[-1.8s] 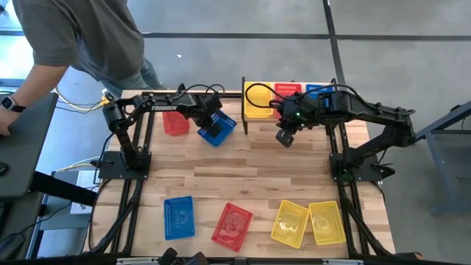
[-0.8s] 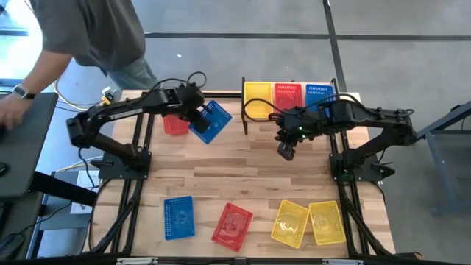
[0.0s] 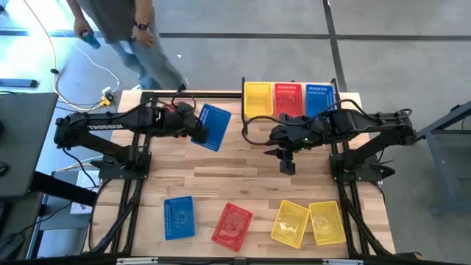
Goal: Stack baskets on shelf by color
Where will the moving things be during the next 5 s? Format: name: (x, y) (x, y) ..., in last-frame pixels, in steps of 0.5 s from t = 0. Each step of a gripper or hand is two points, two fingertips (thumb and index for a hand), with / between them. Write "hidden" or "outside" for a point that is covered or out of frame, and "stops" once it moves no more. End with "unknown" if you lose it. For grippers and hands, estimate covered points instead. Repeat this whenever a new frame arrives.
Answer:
blue plastic basket: (211, 127) (211, 132) (216, 139) (220, 137) (224, 139) (228, 138) (232, 139) (235, 143) (238, 147) (244, 149) (270, 122)
teal drink can: (91, 40) (136, 27) (151, 29) (135, 32) (131, 33) (132, 30) (132, 28) hidden hidden hidden hidden
hand on the left: (93, 34)/(85, 40) (130, 19)/(133, 29) (69, 38)/(66, 45) outside (4, 120)/(2, 127) outside outside outside (163, 45)/(159, 51) (192, 51)/(187, 57) (233, 34)/(228, 39)
hand on the right: (134, 39)/(141, 46) (135, 21)/(136, 33) (147, 21)/(152, 34) (130, 25)/(140, 37) (125, 26)/(136, 38) (126, 23)/(137, 35) (126, 21)/(137, 32) outside outside outside outside
robot's left gripper: (200, 127)/(200, 127) (200, 134)/(200, 134) (205, 139)/(205, 139) (208, 138)/(208, 138) (212, 142)/(212, 142) (217, 141)/(217, 141) (220, 143)/(220, 143) (219, 144)/(221, 145) (218, 142)/(223, 146) (216, 131)/(221, 136) (214, 122)/(218, 127)
robot's right gripper: (264, 153)/(264, 146) (242, 166)/(241, 158) (231, 172)/(229, 164) (225, 169)/(223, 161) (224, 165)/(223, 157) (230, 162)/(230, 155) (231, 158)/(231, 155) (232, 158)/(232, 158) (239, 164)/(239, 164) (246, 170)/(246, 170) (269, 144)/(269, 144)

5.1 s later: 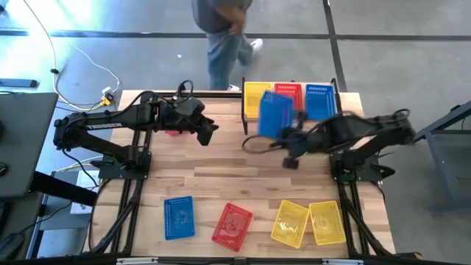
blue plastic basket: (276, 116) (301, 105) (322, 96) (322, 97) stops
robot's left gripper: (214, 122)/(218, 126) (213, 115)/(218, 119) (213, 107)/(218, 111) (213, 107)/(218, 111) (213, 107)/(217, 111) (213, 107)/(217, 111) (213, 107)/(217, 111) (213, 107)/(217, 111) (211, 110)/(215, 114) (211, 118)/(214, 124) (213, 126)/(215, 133)
robot's right gripper: (278, 136)/(278, 136) (314, 110)/(314, 110) (324, 113)/(324, 113) (326, 111)/(326, 111) (325, 111)/(325, 111) (325, 113)/(325, 113) (326, 113)/(327, 110) (326, 108)/(328, 104) (320, 128)/(321, 124) (313, 147)/(315, 145) (306, 175)/(310, 174)

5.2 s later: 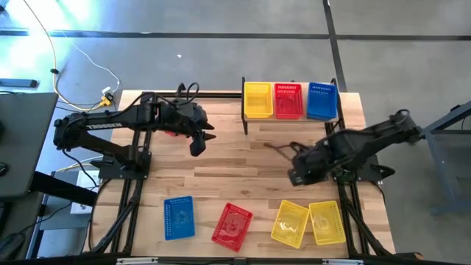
yellow plastic basket: (290, 224) (290, 224) (290, 224) (290, 224) (290, 224) (290, 224) (289, 224) (282, 216) (267, 192) (248, 165) (235, 148)
robot's left gripper: (214, 129)/(215, 137) (215, 138)/(216, 146) (215, 145)/(215, 153) (215, 149)/(215, 157) (215, 149)/(215, 158) (215, 149)/(215, 158) (215, 149)/(215, 158) (214, 154)/(214, 162) (213, 154)/(213, 163) (213, 156)/(213, 165) (219, 159)/(219, 167)
robot's right gripper: (304, 186)/(308, 185) (302, 212)/(307, 212) (303, 228)/(308, 227) (300, 232)/(304, 232) (300, 233)/(304, 233) (301, 232)/(305, 232) (301, 230)/(304, 230) (292, 218)/(292, 218) (278, 184)/(278, 184) (255, 155)/(255, 155) (246, 147)/(246, 147)

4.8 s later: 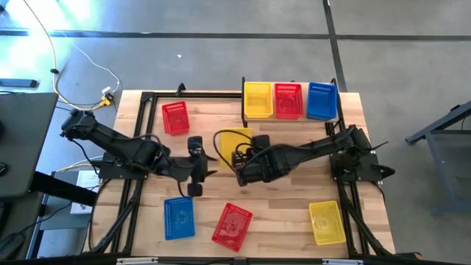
yellow plastic basket: (236, 149) (232, 147) (229, 145) (227, 145) (226, 146) (229, 147) (232, 138) (238, 108) (243, 80) (248, 83) (254, 86)
robot's left gripper: (217, 160)/(217, 170) (222, 162)/(221, 171) (223, 157)/(222, 164) (223, 162)/(223, 166) (223, 165)/(223, 165) (223, 167)/(223, 167) (225, 159)/(225, 159) (235, 127)/(235, 127) (240, 97)/(240, 97) (247, 94)/(247, 94) (252, 102)/(252, 102)
robot's right gripper: (248, 148)/(248, 148) (245, 145)/(245, 145) (239, 147)/(239, 147) (238, 148)/(238, 148) (236, 148)/(237, 148) (240, 143)/(246, 142) (249, 133)/(254, 131) (263, 109)/(269, 106) (274, 88)/(280, 85) (278, 80)/(283, 77) (281, 77)/(287, 74)

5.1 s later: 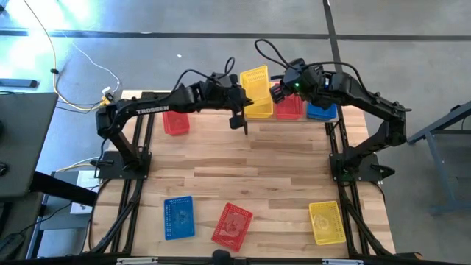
yellow plastic basket: (255, 86) (256, 88) (256, 91) (256, 92) (256, 94) stops
robot's left gripper: (253, 102)/(253, 102) (254, 104)/(254, 104) (254, 106)/(254, 106) (253, 104)/(253, 106) (255, 103)/(256, 107) (249, 101)/(250, 106) (227, 108)/(228, 113) (210, 125)/(211, 130) (203, 133)/(203, 138) stops
robot's right gripper: (281, 77)/(287, 74) (282, 77)/(288, 73) (282, 77)/(288, 74) (282, 77)/(288, 74) (283, 77)/(289, 74) (276, 88)/(281, 85) (270, 115)/(275, 112) (259, 148)/(264, 146) (250, 184)/(256, 183) (246, 209)/(252, 209) (246, 226)/(252, 227)

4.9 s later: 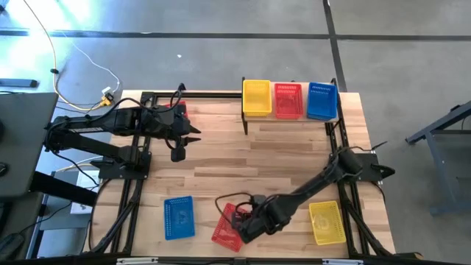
red plastic basket: (232, 227) (232, 227) (231, 230) (242, 199) (253, 167) (271, 124) (287, 94) stops
robot's right gripper: (245, 225)/(251, 225) (239, 231)/(245, 232) (243, 229)/(243, 229) (250, 207)/(250, 207) (263, 163)/(263, 163) (280, 118)/(280, 118) (300, 91)/(300, 91) stops

